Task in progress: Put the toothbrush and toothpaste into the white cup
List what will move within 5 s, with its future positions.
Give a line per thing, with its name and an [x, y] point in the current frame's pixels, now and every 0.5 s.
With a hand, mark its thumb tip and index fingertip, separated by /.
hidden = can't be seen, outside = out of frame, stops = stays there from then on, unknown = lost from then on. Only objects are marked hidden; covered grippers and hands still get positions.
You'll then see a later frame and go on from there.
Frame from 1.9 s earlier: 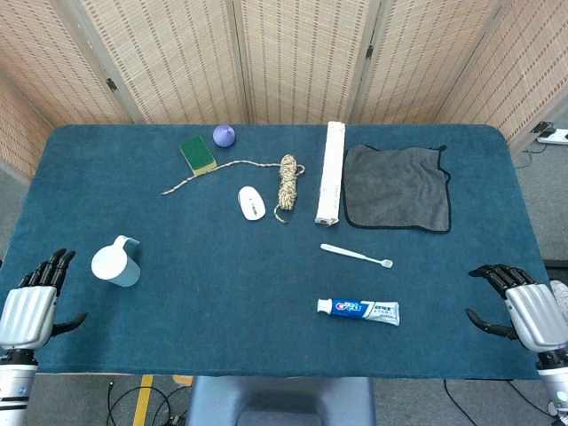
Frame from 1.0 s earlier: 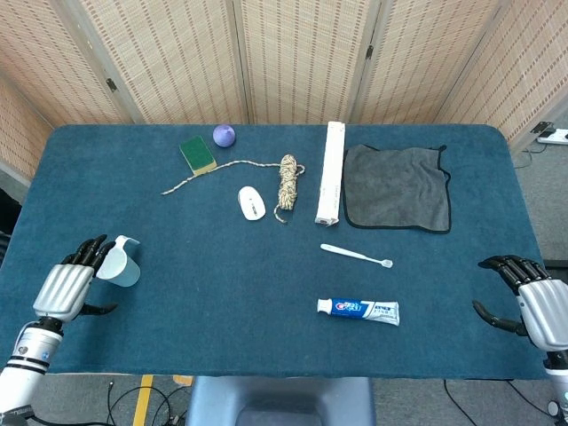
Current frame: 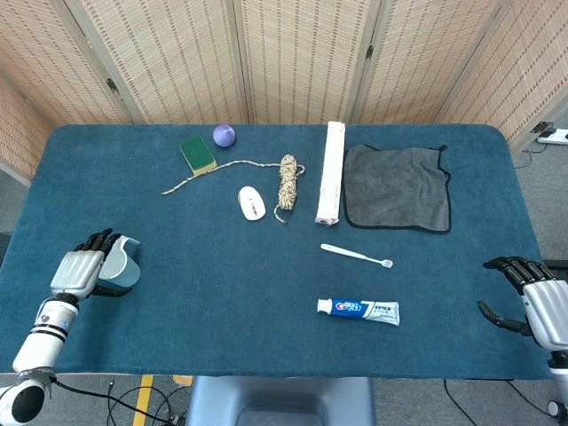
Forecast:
white cup with handle: [116, 264] [116, 264] [125, 263] [165, 263] [236, 279] [257, 279] [262, 279] stops
left robot hand: [130, 289]/[121, 234] [130, 279]/[115, 229] [134, 277]/[125, 233] [170, 280]/[169, 238] [237, 297]/[247, 254] [258, 299]/[273, 255] [271, 303]/[283, 246] [212, 277]/[216, 214] [142, 277]/[139, 213] [106, 291]/[99, 231] [89, 304]/[81, 245]
right robot hand: [477, 302]/[484, 265] [478, 302]/[485, 264] [478, 301]/[485, 264] [480, 301]/[486, 264] [485, 301]/[491, 264] [488, 302]/[496, 265] [488, 302]/[496, 265] [467, 298]/[468, 264] [439, 297]/[435, 264] [415, 287]/[411, 259] [376, 272]/[374, 250]

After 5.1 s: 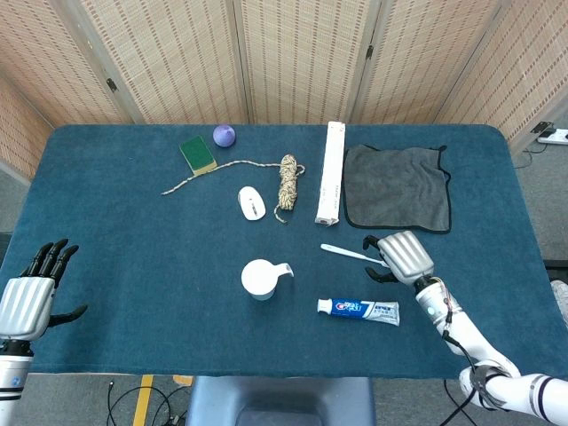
white toothbrush: [356, 255] [356, 255] [356, 255] [356, 255] [354, 256] [375, 263] [390, 261] [390, 261] [388, 260] [359, 262] [355, 263]
left robot hand: [87, 306]/[78, 247] [82, 312]/[72, 253] [78, 314]/[68, 255] [76, 316]/[67, 256] [77, 316]/[67, 257] [78, 313]/[68, 254] [80, 311]/[69, 253] [84, 311]/[75, 253] [82, 311]/[72, 253] [75, 313]/[63, 254] [74, 315]/[61, 255]
right robot hand: [367, 268]/[365, 248] [351, 259]/[353, 241] [332, 256]/[335, 241] [329, 258]/[332, 244] [327, 277]/[327, 263] [360, 293]/[357, 277] [389, 280]/[385, 261] [420, 269]/[410, 255] [406, 263]/[396, 250] [354, 263]/[342, 249] [355, 284]/[341, 271]

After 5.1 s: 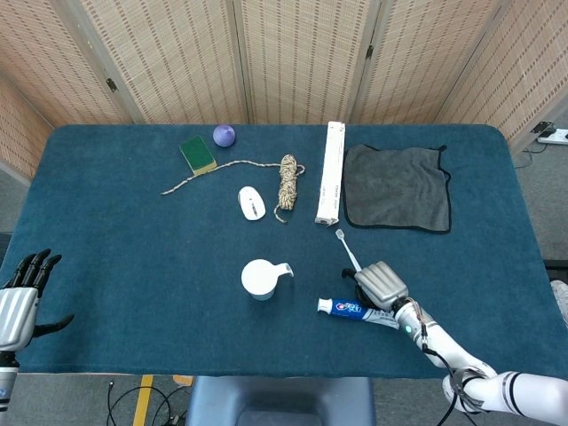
white toothbrush: [355, 263] [357, 261] [359, 258] [359, 258] [359, 258] [360, 259] [361, 261] [349, 261] [321, 256] [276, 255] [249, 251]
left robot hand: [74, 315]/[61, 256] [74, 314]/[63, 255] [75, 315]/[62, 256] [70, 317]/[57, 257] [69, 317]/[56, 257] [68, 318]/[53, 258] [69, 318]/[54, 258] [68, 318]/[53, 257] [64, 318]/[49, 256] [59, 319]/[41, 259] [51, 322]/[33, 261]
right robot hand: [357, 288]/[343, 276] [374, 287]/[360, 274] [387, 272]/[377, 256] [359, 272]/[359, 250] [350, 266]/[351, 252] [350, 266]/[352, 254] [352, 266]/[356, 256] [342, 263]/[347, 254] [315, 257]/[319, 249] [269, 256]/[274, 247] [242, 253]/[248, 245]

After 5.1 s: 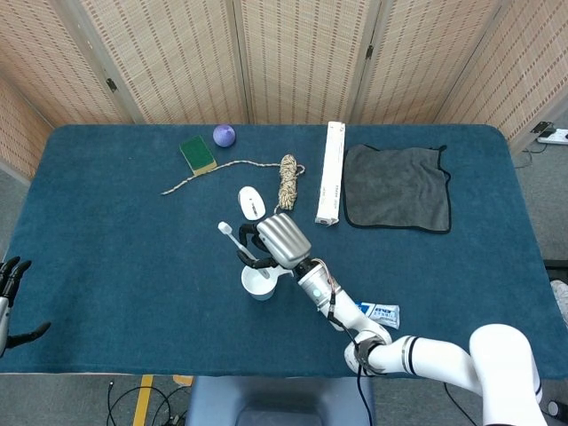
white toothbrush: [245, 250] [245, 263] [249, 275] [248, 282] stops
blue and white toothpaste tube: [359, 311] [359, 311] [359, 311] [359, 311] [359, 311] [358, 310] [344, 300] [327, 289] [315, 282] [330, 281] [353, 274]
left robot hand: [50, 323]/[31, 262] [51, 325]/[33, 263] [56, 326]/[39, 263] [63, 324]/[47, 261] [68, 324]/[53, 261] [63, 326]/[49, 262] [62, 326]/[47, 262] [61, 326]/[46, 262] [63, 327]/[48, 263] [66, 328]/[52, 264] [70, 327]/[56, 263]
right robot hand: [238, 252]/[244, 244] [241, 264]/[240, 246] [264, 275]/[254, 244] [311, 290]/[298, 257] [344, 316]/[333, 284] [341, 318]/[333, 293] [331, 306]/[327, 281] [322, 292]/[320, 266] [321, 283]/[319, 257] [342, 284]/[340, 256] [373, 288]/[367, 239]

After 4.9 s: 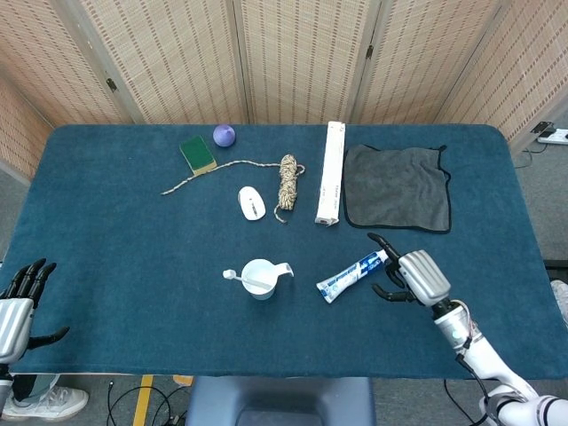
blue and white toothpaste tube: [352, 274] [353, 274] [353, 274] [351, 270] [352, 274] [349, 272] [338, 262] [311, 253] [280, 254] [262, 260] [261, 267]
left robot hand: [69, 328]/[56, 264] [72, 327]/[59, 263] [67, 328]/[52, 264] [62, 328]/[47, 265] [62, 329]/[46, 265] [60, 329]/[43, 265] stops
right robot hand: [373, 286]/[368, 234] [373, 295]/[359, 260] [352, 296]/[341, 272] [345, 290]/[335, 270] [345, 291]/[335, 270] [340, 284]/[333, 264] [336, 272]/[333, 249] [318, 263]/[320, 233] [287, 262]/[288, 232] [266, 266]/[263, 238] [263, 273]/[255, 244]

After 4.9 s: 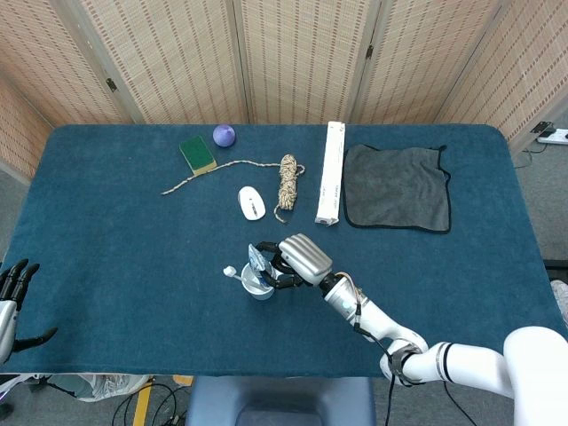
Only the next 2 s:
left robot hand: [57, 328]/[39, 264] [59, 328]/[41, 264] [63, 325]/[47, 262] [75, 322]/[60, 259] [82, 323]/[66, 261]
right robot hand: [263, 272]/[257, 248] [263, 277]/[248, 231] [315, 262]/[303, 214] [397, 267]/[391, 221] [453, 296]/[455, 248]

